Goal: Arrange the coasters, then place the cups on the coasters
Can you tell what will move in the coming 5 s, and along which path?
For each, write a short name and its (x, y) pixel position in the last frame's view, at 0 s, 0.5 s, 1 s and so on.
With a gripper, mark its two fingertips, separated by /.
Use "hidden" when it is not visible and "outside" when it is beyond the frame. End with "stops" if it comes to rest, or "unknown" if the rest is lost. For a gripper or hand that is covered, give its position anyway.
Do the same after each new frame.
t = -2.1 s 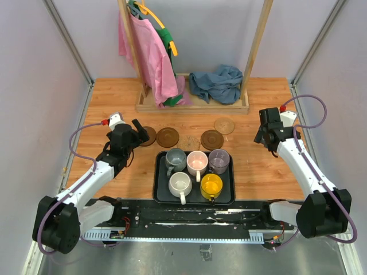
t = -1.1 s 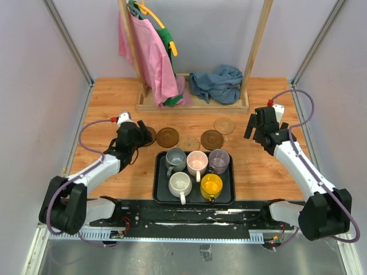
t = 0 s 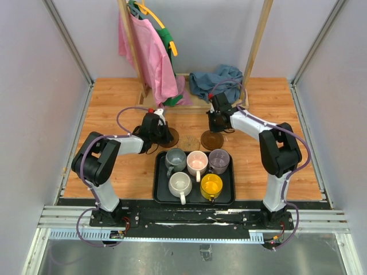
dark wooden coaster: (167, 137) (170, 136) (175, 131) stops
light woven coaster: (189, 144) (190, 144) (190, 144) (190, 144) (190, 144) (190, 144) (190, 144) (190, 144) (191, 144) (191, 144) (196, 139)
dark wooden coaster: (212, 140) (211, 137) (206, 129) (209, 124) (217, 125) (221, 127) stops
light woven coaster: (224, 125) (225, 125) (226, 125) (231, 124) (237, 125) (241, 126) (241, 126) (241, 126) hidden hidden hidden
robot's left gripper: (173, 138)/(173, 138) (177, 133)/(177, 133) (183, 125)/(183, 125) (183, 122)/(183, 122) (181, 121)/(181, 121) (180, 121)/(180, 121) (179, 126)/(179, 126) (179, 129)/(179, 129) stops
robot's right gripper: (211, 132)/(211, 132) (206, 131)/(207, 131) (207, 123)/(208, 123) (218, 122)/(218, 122) (222, 129)/(223, 129) (225, 128)/(225, 128) (224, 122)/(224, 122) (227, 126)/(227, 126) (195, 134)/(195, 134) (190, 140)/(190, 140) (195, 136)/(196, 135)

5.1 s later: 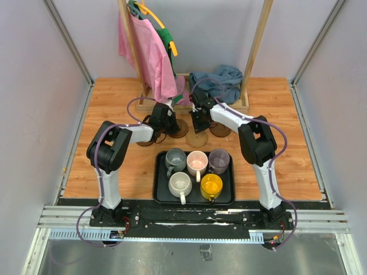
light woven coaster: (197, 138) (199, 127) stops
robot's left gripper: (179, 129)/(179, 129) (179, 129)/(179, 129) (178, 127)/(178, 127) (173, 125)/(173, 125) (172, 124)/(172, 124) (172, 124)/(172, 124) (172, 125)/(172, 125) (171, 126)/(171, 126) (173, 117)/(173, 117) (161, 126)/(161, 126) (151, 130)/(151, 130)
robot's right gripper: (197, 133)/(197, 133) (198, 122)/(199, 122) (198, 121)/(198, 121) (198, 121)/(198, 121) (197, 121)/(197, 121) (195, 122)/(195, 122) (195, 123)/(195, 123) (196, 123)/(196, 122) (196, 112)/(197, 112) (226, 125)/(228, 125) (233, 123)/(235, 123)

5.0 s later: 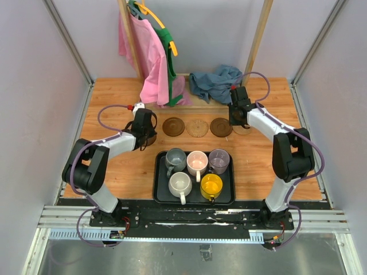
dark wooden coaster: (146, 136) (146, 135) (147, 132) (149, 129) stops
robot's left gripper: (150, 130)/(150, 130) (147, 136)/(147, 136) (149, 126)/(149, 126) (151, 125)/(151, 125) (149, 125)/(149, 125) (147, 121)/(147, 121) (148, 121)/(148, 121) stops
robot's right gripper: (232, 123)/(235, 123) (231, 129)/(244, 129) (235, 128)/(249, 128) (238, 128)/(246, 128) (242, 128)/(245, 128) (240, 127)/(242, 127) (240, 127)/(242, 127) (242, 128)/(244, 128) (244, 128)/(246, 129) (244, 120)/(246, 121) (231, 120)/(233, 120)

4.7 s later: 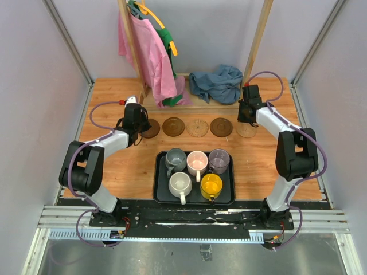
robot's right gripper: (241, 120)/(243, 120) (225, 119)/(226, 119) (221, 126)/(222, 126) (221, 129)/(221, 129) (222, 129)/(223, 129) (223, 130)/(223, 130) (223, 123)/(223, 123) (228, 115)/(231, 114) (261, 109)/(280, 116) (265, 108)/(283, 116) (267, 107)/(284, 117)

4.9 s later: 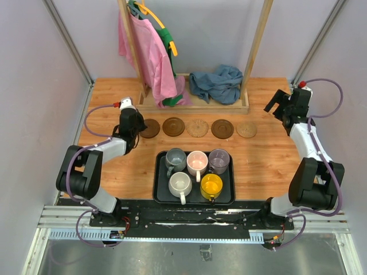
robot's left gripper: (142, 120)/(142, 120) (144, 130)/(144, 130) (142, 137)/(142, 137) (142, 140)/(142, 140) (146, 141)/(146, 141) (147, 139)/(147, 139) (147, 138)/(147, 138) (145, 141)/(145, 141) (142, 137)/(142, 137) (147, 142)/(148, 142) (152, 144)/(152, 144)
robot's right gripper: (267, 106)/(284, 116) (271, 109)/(286, 117) (273, 109)/(283, 114) (271, 109)/(281, 114) (270, 109)/(280, 114) (270, 110)/(280, 115) (270, 110)/(280, 115) (270, 110)/(281, 115) (265, 114)/(279, 119) (246, 131)/(262, 133) (228, 154)/(246, 155)

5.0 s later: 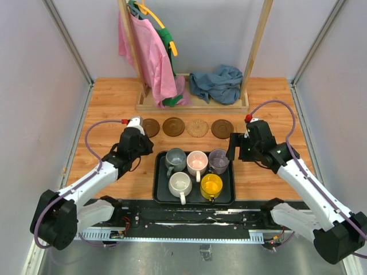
robot's right gripper: (227, 155)/(246, 155) (215, 164)/(233, 163) (210, 167)/(228, 165) (212, 170)/(230, 168) (221, 171)/(238, 170) (219, 172)/(234, 170) (218, 173)/(231, 172) (225, 177)/(237, 176) (221, 175)/(233, 174) (220, 174)/(231, 173) (223, 174)/(229, 173)

